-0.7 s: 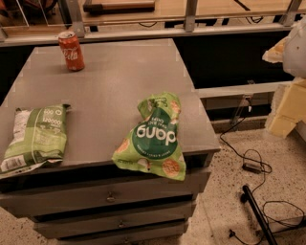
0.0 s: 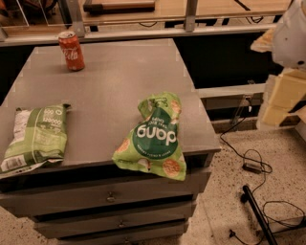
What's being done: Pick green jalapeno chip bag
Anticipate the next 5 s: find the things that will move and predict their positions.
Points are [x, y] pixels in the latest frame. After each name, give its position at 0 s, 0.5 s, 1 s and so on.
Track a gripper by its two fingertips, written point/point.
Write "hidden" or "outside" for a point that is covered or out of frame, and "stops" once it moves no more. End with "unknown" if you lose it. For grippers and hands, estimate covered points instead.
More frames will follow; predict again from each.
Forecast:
green jalapeno chip bag: [35, 138] [35, 138] [35, 138] [35, 138] [35, 138] [35, 138] [35, 138] [35, 138] [33, 139] [30, 140] [29, 139]
robot gripper with yellow fingers: [252, 48]/[264, 128] [202, 38]/[231, 110] [152, 28]/[198, 92] [104, 32]/[165, 85] [60, 63]/[136, 100] [16, 94]/[106, 116] [4, 117]/[85, 128] [9, 136]/[69, 139] [12, 146]/[59, 145] [13, 149]/[51, 146] [11, 148]/[45, 145]

